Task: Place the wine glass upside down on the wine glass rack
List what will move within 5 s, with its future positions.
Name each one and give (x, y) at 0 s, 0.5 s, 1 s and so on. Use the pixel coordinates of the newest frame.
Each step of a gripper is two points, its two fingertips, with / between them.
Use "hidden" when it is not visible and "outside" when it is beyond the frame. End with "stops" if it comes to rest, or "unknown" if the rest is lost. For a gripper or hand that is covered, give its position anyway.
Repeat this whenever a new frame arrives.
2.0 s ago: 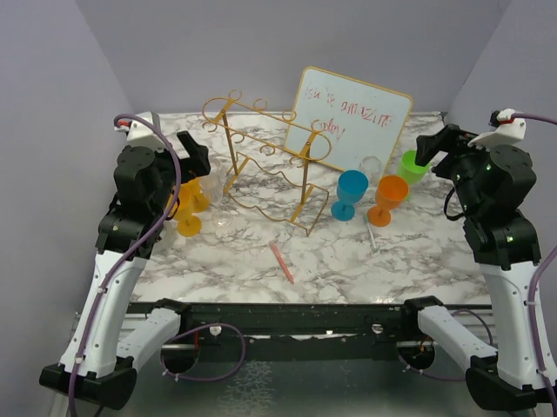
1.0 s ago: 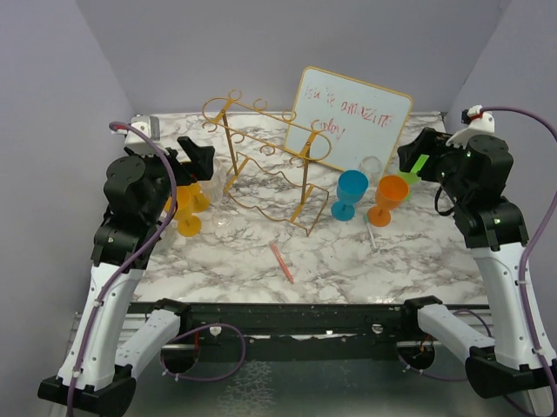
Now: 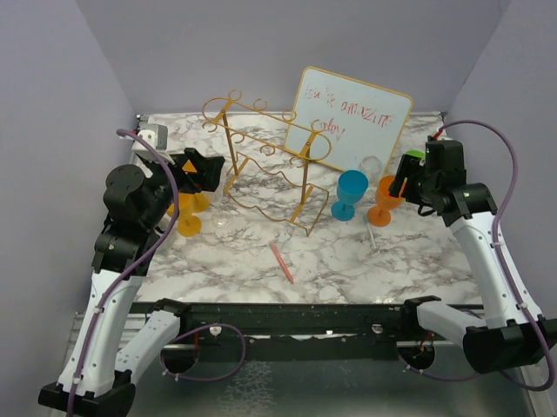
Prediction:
orange wine glass: (388, 198) (388, 198) (388, 198) (388, 198) (386, 200) (408, 167) (411, 130) (404, 113) (412, 103) (410, 105) (406, 109)
robot's left gripper: (192, 154)/(224, 157) (190, 155)/(222, 157) (186, 154)/(218, 155) (186, 156)/(219, 156) (192, 158)/(224, 159) (191, 142)/(222, 143) (218, 124)/(239, 120) (311, 109)/(322, 100) (370, 94)/(377, 84) (389, 81)/(392, 76) (389, 75)/(389, 75)
robot's right gripper: (392, 188)/(416, 194) (394, 187)/(417, 194) (403, 170)/(429, 178) (402, 187)/(412, 191) (405, 197)/(405, 197) (432, 166)/(432, 166) (444, 136)/(445, 136) (430, 116)/(431, 116) (437, 108)/(437, 108) (429, 115)/(429, 115) (420, 124)/(427, 124)

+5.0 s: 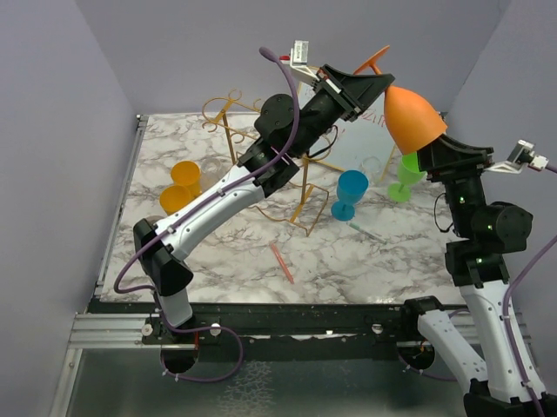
orange wine glass: (406, 109) (322, 94) (264, 156) (275, 181) (283, 190) (286, 189) (297, 182) stops
robot's left gripper: (389, 75)/(389, 75) (309, 62)/(309, 62) (270, 136)/(270, 136) (289, 178)/(289, 178) (297, 177)/(297, 177) (298, 174)/(298, 174) (293, 171)/(300, 177) (269, 166)/(290, 183) (241, 158)/(271, 178) (245, 151)/(275, 168) (246, 150)/(277, 167)
robot's right gripper: (420, 125)/(427, 124) (416, 144)/(432, 140) (414, 139)/(435, 141) (415, 140)/(436, 142) (413, 141)/(434, 142) (410, 141)/(431, 143) (408, 144)/(428, 146) (395, 156)/(416, 159) (374, 173)/(392, 180) (376, 164)/(390, 170) (377, 165)/(382, 166)

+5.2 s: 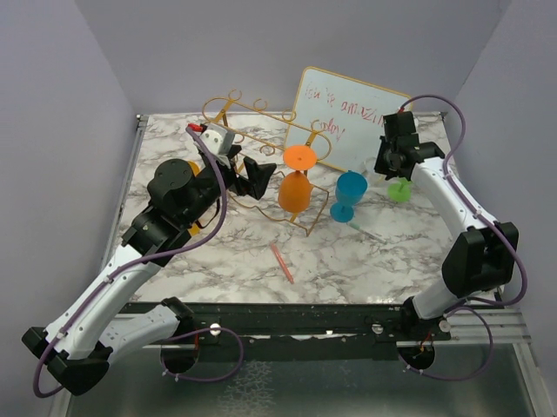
clear wine glass: (368, 178) (377, 163) (388, 133) (394, 111) (399, 97) (393, 98) (388, 96) (364, 90) (313, 87) (266, 129) (251, 171)
robot's left gripper: (244, 148)/(276, 164) (246, 144)/(277, 161) (291, 121)/(316, 125) (336, 101)/(352, 92) (369, 87)/(379, 77) (368, 80)/(373, 72) (373, 80)/(374, 78) (362, 72)/(362, 72) (315, 66)/(315, 66) (262, 107)/(262, 107) (257, 160)/(257, 160)
robot's right gripper: (381, 169)/(383, 170) (394, 158)/(397, 158) (409, 138)/(411, 139) (434, 117)/(436, 118) (428, 115)/(429, 115) (420, 114)/(421, 114) (412, 113)/(412, 113) (402, 116)/(408, 120) (411, 120)/(421, 125) (410, 121)/(423, 126) (405, 125)/(418, 132)

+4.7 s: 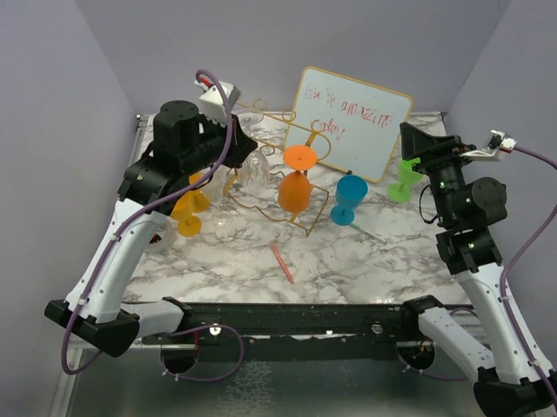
clear wine glass: (253, 156) (251, 178) (258, 183) (262, 178) (265, 177) (270, 175) (271, 170) stops
blue wine glass: (348, 198) (348, 198) (348, 198) (348, 198) (348, 198) (348, 198) (348, 198) (348, 198) (348, 198) (347, 196) (360, 166)
robot's left gripper: (257, 142)/(257, 142) (260, 164)/(260, 164) (267, 171)/(267, 171) (270, 166)/(270, 166) (272, 164)/(272, 164) (270, 163)/(270, 163) (269, 165)/(276, 169) (246, 166)/(268, 182) (241, 155)/(266, 180) (249, 139)/(274, 160) (257, 133)/(281, 149)
robot's right gripper: (405, 123)/(418, 129) (406, 125)/(419, 132) (407, 125)/(420, 132) (406, 126)/(419, 133) (407, 127)/(420, 134) (407, 129)/(420, 136) (400, 137)/(414, 145) (367, 172)/(386, 180) (359, 197)/(375, 202) (363, 195)/(364, 195) (382, 169)/(382, 169)

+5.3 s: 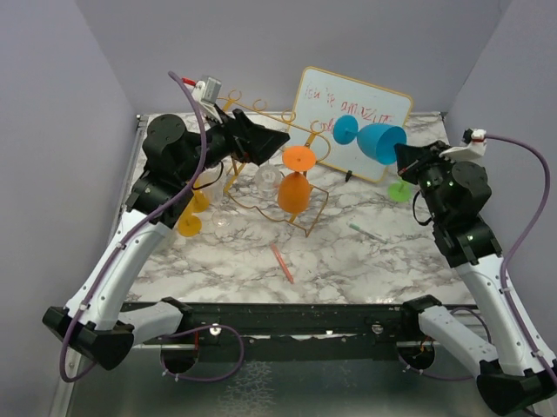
blue wine glass: (372, 140) (371, 109) (355, 107) (351, 107) (349, 107) (335, 104) (293, 94) (242, 109) (221, 143) (226, 162) (227, 165)
robot's left gripper: (267, 128)/(288, 134) (297, 126)/(309, 118) (320, 108)/(326, 95) (326, 91)/(328, 86) (326, 84)/(326, 84) (321, 84)/(321, 84) (271, 61)/(271, 61) (225, 85)/(225, 85) (220, 130)/(220, 130) (227, 145)/(227, 145) (232, 146)/(232, 146)
robot's right gripper: (399, 145)/(399, 145) (397, 118)/(397, 118) (381, 113)/(381, 113) (375, 115)/(376, 115) (373, 117)/(373, 117) (369, 124)/(372, 120) (377, 133)/(383, 127) (377, 133)/(386, 130) (376, 134)/(386, 133) stops

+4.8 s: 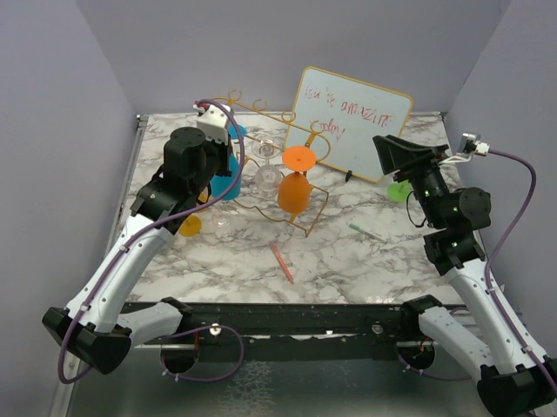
blue wine glass: (227, 166) (228, 162) (231, 171) (233, 172) (237, 170) (239, 162) stops
robot's left gripper: (230, 147)/(230, 147) (232, 144)/(232, 144) (233, 153)/(233, 153) (234, 155)/(234, 155) (238, 153)/(239, 153) (226, 160)/(243, 164) (208, 176)/(233, 178) (213, 187)/(224, 186) (216, 183)/(225, 182) (219, 188)/(220, 188) (223, 187)/(223, 187)
robot's right gripper: (378, 135)/(388, 134) (379, 136)/(389, 135) (378, 135)/(388, 135) (378, 136)/(388, 135) (380, 136)/(390, 135) (378, 138)/(389, 138) (373, 148)/(385, 150) (374, 152)/(387, 155) (374, 154)/(387, 157) (374, 153)/(387, 156) (376, 148)/(389, 151)

